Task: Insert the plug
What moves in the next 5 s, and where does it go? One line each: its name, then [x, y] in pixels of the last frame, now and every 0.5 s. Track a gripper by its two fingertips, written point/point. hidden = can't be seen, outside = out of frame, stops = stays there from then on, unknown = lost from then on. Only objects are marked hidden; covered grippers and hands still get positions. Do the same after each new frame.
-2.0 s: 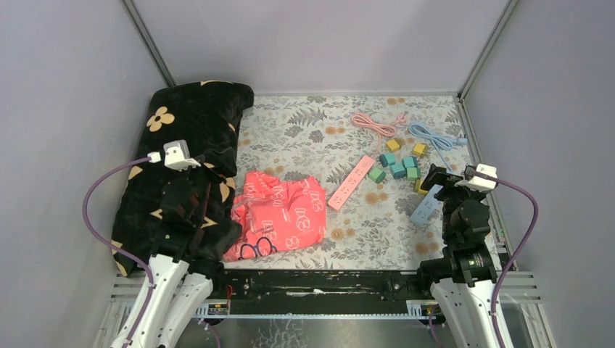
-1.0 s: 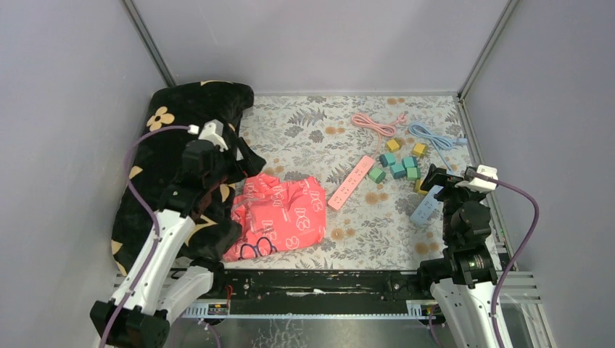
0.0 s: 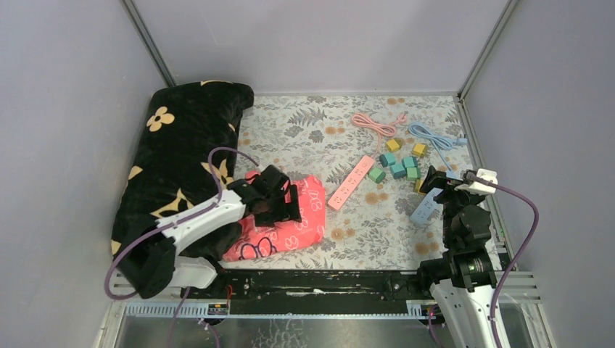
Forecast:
pink printed bag: [278, 215] [284, 186] [285, 136] [283, 127] stops
pink power strip: [351, 183] [351, 183] [351, 183] [351, 183] [351, 183] [351, 183] [349, 183] [343, 185] [325, 193] [313, 201] [309, 204]
yellow cube plug: [393, 145] [393, 145] [393, 145] [393, 145] [393, 145] [393, 145] [393, 145] [393, 145] [385, 150] [378, 155] [375, 157]
robot's left gripper: [275, 224]/[300, 219] [282, 195]/[307, 194] [279, 142]/[302, 141] [276, 130]/[299, 130] [290, 137]/[315, 140] [315, 175]/[339, 184] [329, 186]/[350, 197] [330, 191]/[341, 197] [309, 204]/[321, 209] [297, 217]/[310, 221] [286, 219]/[310, 226]

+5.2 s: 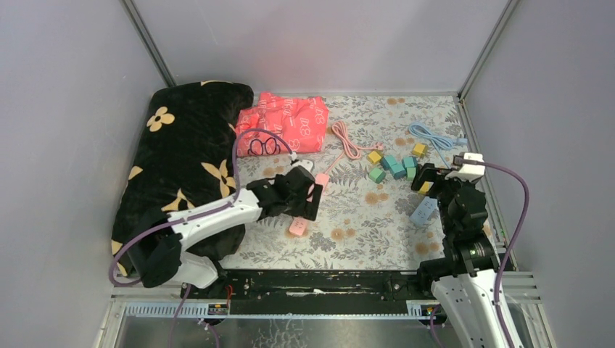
robot's left gripper: [288, 205]/[314, 211] [269, 167]/[296, 171] [252, 169]/[279, 172] [251, 169]/[278, 172] [253, 170]/[279, 174] [255, 171]/[281, 175] [255, 171]/[281, 175] [257, 171]/[282, 176] [257, 172]/[283, 177] [257, 172]/[282, 177] [269, 177]/[293, 180]
robot's right gripper: [418, 165]/[449, 168] [384, 177]/[409, 176] [369, 178]/[391, 178] [363, 173]/[385, 173] [359, 178]/[380, 178] [361, 178]/[383, 177] [361, 182]/[381, 177] [360, 185]/[376, 180] [361, 182]/[375, 178] [361, 186]/[371, 182] [346, 185]/[356, 178]

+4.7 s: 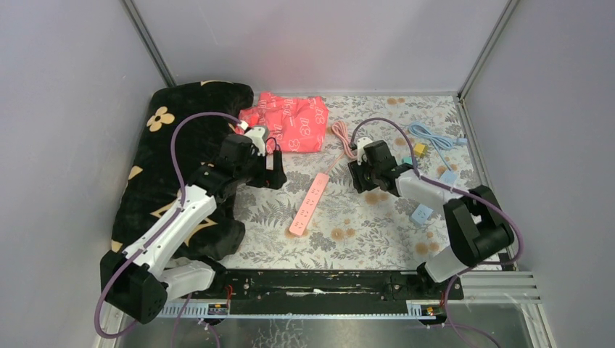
green cube plug: hidden [333, 175] [327, 179] [321, 182] [318, 183] [315, 182] [305, 181] [305, 182] [307, 184] stops
robot's left gripper: [261, 174]/[286, 178] [277, 178]/[300, 179] [292, 177]/[311, 176] [307, 182]/[319, 181] [312, 180]/[320, 180] [314, 182]/[318, 182] [299, 180]/[305, 181] [297, 181]/[304, 182] [302, 183]/[308, 184] stops
robot's right gripper: [355, 185]/[365, 180] [339, 185]/[348, 178] [325, 189]/[332, 178] [319, 191]/[324, 178] [317, 192]/[322, 179] [315, 191]/[321, 178] [312, 190]/[328, 173] [320, 183]/[337, 182] [319, 186]/[328, 191] [317, 194]/[323, 197] [317, 195]/[321, 197]

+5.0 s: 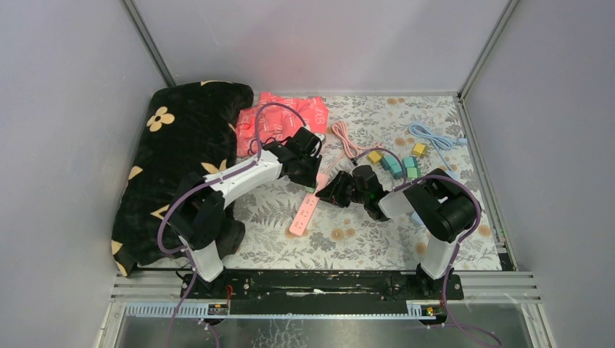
robot's right gripper: [317, 195]/[321, 197] [317, 195]/[320, 197] [318, 195]/[320, 197] [318, 195]/[320, 196] [317, 195]/[320, 196] [317, 195]/[320, 196] [317, 195]/[319, 196] [317, 195]/[319, 196] [317, 195]/[319, 196] [316, 195]/[320, 196] [323, 193]/[335, 196]

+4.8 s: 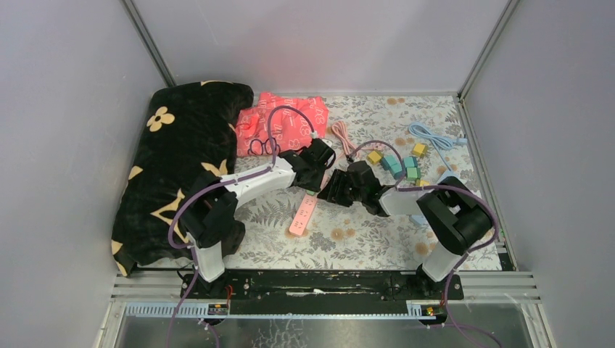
robot's left gripper: [308, 188]/[314, 190] [300, 188]/[319, 193] [277, 165]/[304, 169] [254, 167]/[281, 173] stops
robot's right gripper: [318, 196]/[327, 199] [335, 187]/[355, 190] [357, 178]/[384, 179] [381, 172]/[408, 175] [387, 164]/[411, 168] [387, 166]/[407, 168] [383, 168]/[400, 169] [382, 172]/[399, 173] [382, 174]/[399, 174] [382, 178]/[398, 178] [383, 178]/[395, 178]

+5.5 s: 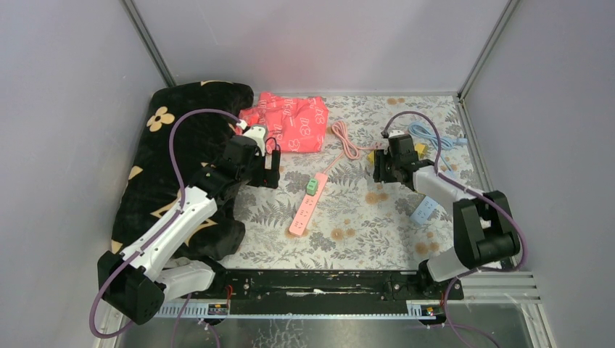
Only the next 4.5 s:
teal cube plug: hidden hidden [341, 179] [332, 183] [327, 187] [324, 186] [323, 186] [321, 186] [313, 186] [305, 186]
robot's left gripper: [251, 170]/[278, 175] [264, 170]/[290, 173] [282, 178]/[305, 179] [297, 179]/[315, 178] [308, 179]/[322, 178] [315, 184]/[324, 184] [318, 186]/[325, 186] [319, 187]/[324, 186] [302, 186]/[309, 187] [295, 186]/[302, 187]
robot's right gripper: [375, 176]/[386, 175] [354, 177]/[364, 171] [336, 186]/[344, 175] [327, 193]/[332, 180] [322, 196]/[326, 183] [319, 193]/[323, 180] [317, 194]/[322, 181] [317, 195]/[322, 180] [316, 191]/[329, 175] [319, 193]/[333, 191]

